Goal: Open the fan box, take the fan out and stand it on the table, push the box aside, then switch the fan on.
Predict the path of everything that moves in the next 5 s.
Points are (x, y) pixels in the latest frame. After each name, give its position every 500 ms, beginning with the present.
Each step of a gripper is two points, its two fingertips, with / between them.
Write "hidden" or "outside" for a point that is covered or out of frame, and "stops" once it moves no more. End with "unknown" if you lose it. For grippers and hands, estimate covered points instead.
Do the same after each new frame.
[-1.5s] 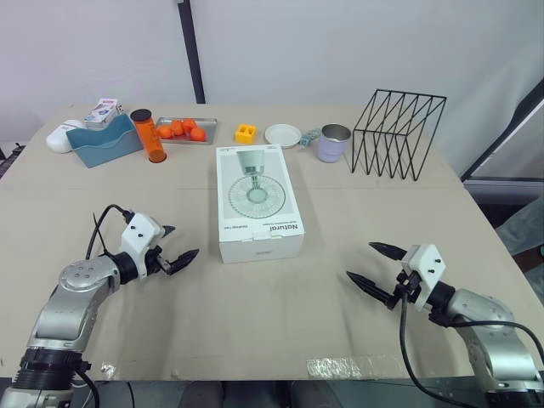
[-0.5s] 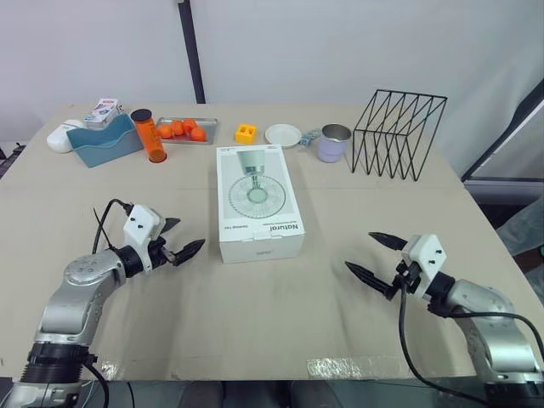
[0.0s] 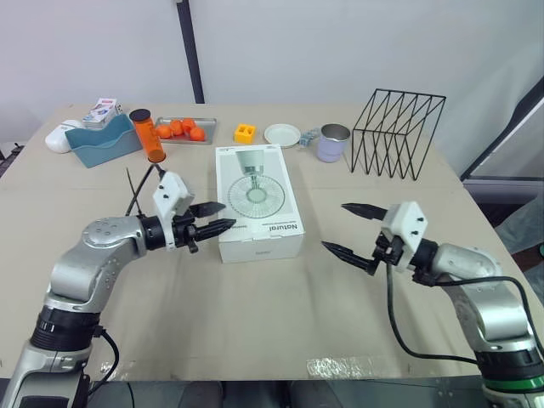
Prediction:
left gripper: (226, 206)/(236, 221) (234, 215)/(240, 225) (242, 225)/(244, 229) stops
right gripper: (341, 205)/(321, 241) (312, 203)/(295, 241) (284, 201)/(270, 241) (274, 196)/(261, 237) (279, 173)/(263, 214) (287, 200)/(275, 242) (290, 243)/(284, 287) (305, 254)/(295, 292) (303, 249)/(289, 281) (297, 250)/(284, 281) (298, 249)/(284, 280)

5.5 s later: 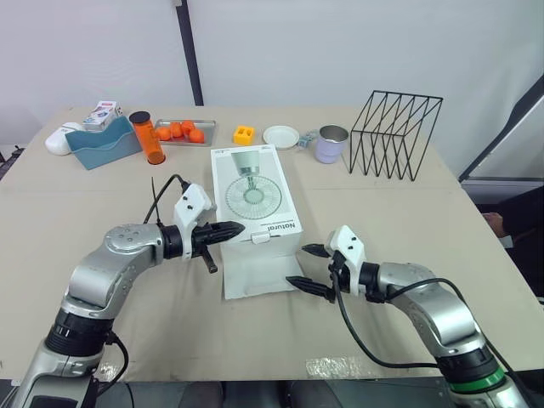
left gripper: (244, 226)/(245, 229) (244, 226)/(244, 229) (243, 226)/(244, 229) (246, 226)/(246, 229) (244, 224)/(245, 226) (233, 190)/(234, 193) (234, 174)/(236, 177) (246, 202)/(247, 204) (250, 211)/(251, 213) stops
right gripper: (301, 247)/(285, 277) (300, 251)/(284, 281) (299, 254)/(284, 285) (298, 255)/(282, 289) (297, 247)/(282, 282) (290, 219)/(285, 228) (279, 211)/(278, 214) (269, 224)/(268, 227) (274, 243)/(273, 246) (292, 253)/(291, 256) (309, 232)/(308, 235)

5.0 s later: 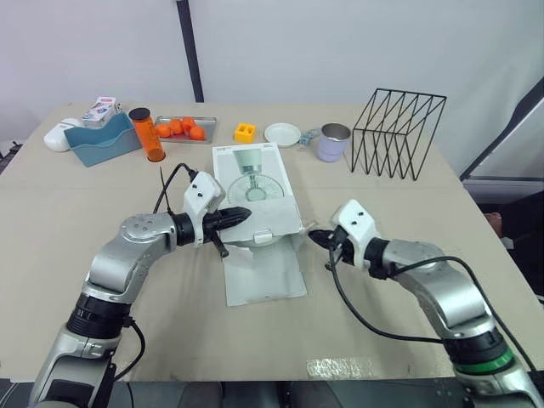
left gripper: (251, 211)/(252, 213) (252, 212)/(252, 214) (252, 212)/(252, 215) (256, 219)/(257, 221) (260, 225)/(261, 228) (259, 232)/(260, 235) (239, 240)/(240, 243) (219, 247)/(220, 251) (213, 216)/(214, 218) (217, 212)/(218, 215) (223, 211)/(224, 214)
right gripper: (309, 232)/(308, 235) (302, 224)/(301, 228) (308, 222)/(307, 225) (296, 220)/(295, 223) (285, 218)/(284, 220) (275, 216)/(274, 218) stops

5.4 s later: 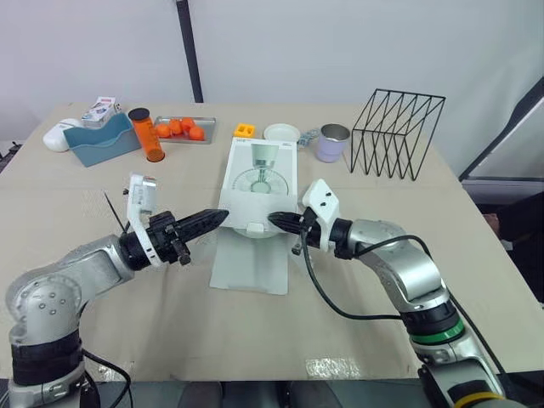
left gripper: (228, 211)/(229, 213) (238, 234)/(239, 237) (249, 258)/(250, 261) (255, 251)/(255, 255) (261, 244)/(260, 249) (263, 239)/(263, 244) (261, 236)/(261, 243) (259, 234)/(259, 242) (260, 230)/(259, 239) (261, 227)/(259, 236) (256, 237)/(255, 246)

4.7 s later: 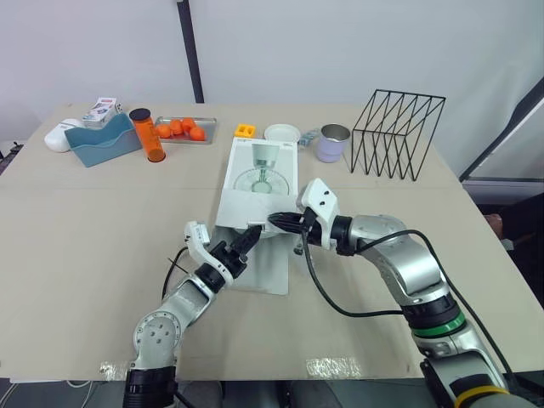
mint green desk fan: (258, 201) (255, 215) (253, 233) (251, 239) (251, 239) (255, 241) (256, 262) (252, 276) (250, 275) (254, 271) (257, 272)
left gripper: (261, 225)/(259, 235) (253, 245)/(251, 253) (250, 269)/(247, 277) (246, 276)/(242, 285) (239, 263)/(234, 273) (245, 260)/(238, 271) (242, 290)/(236, 301) (235, 308)/(229, 318) (232, 305)/(226, 315) (235, 296)/(227, 311) (227, 284)/(219, 302)

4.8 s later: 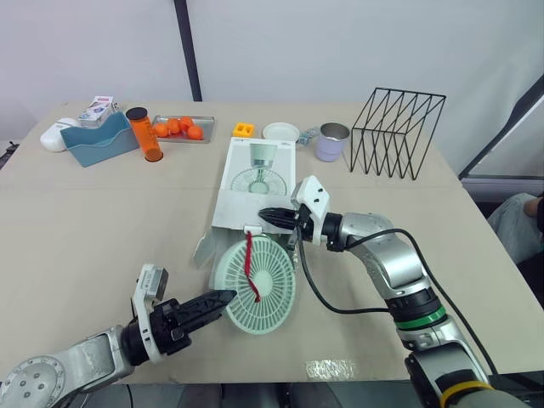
mint green desk fan: (257, 272) (258, 272) (259, 273) (257, 273) (256, 272) (227, 264) (221, 262) (235, 267) (233, 266) (227, 265) (217, 262)
left gripper: (236, 292)/(224, 312) (213, 271)/(213, 287) (190, 249)/(203, 262) (236, 221)/(246, 257) (246, 258)/(247, 265) (230, 257)/(232, 262) (232, 263)/(233, 268) (240, 267)/(242, 271) (232, 253)/(234, 260) (199, 211)/(203, 234) (192, 239)/(187, 270)
right gripper: (258, 211)/(258, 214) (264, 207)/(262, 211) (269, 204)/(267, 207) (300, 221)/(295, 253) (306, 218)/(297, 259) (301, 218)/(292, 259) (297, 214)/(288, 255) (295, 211)/(286, 251) (297, 215)/(289, 255) (302, 220)/(298, 264) (302, 224)/(298, 268)

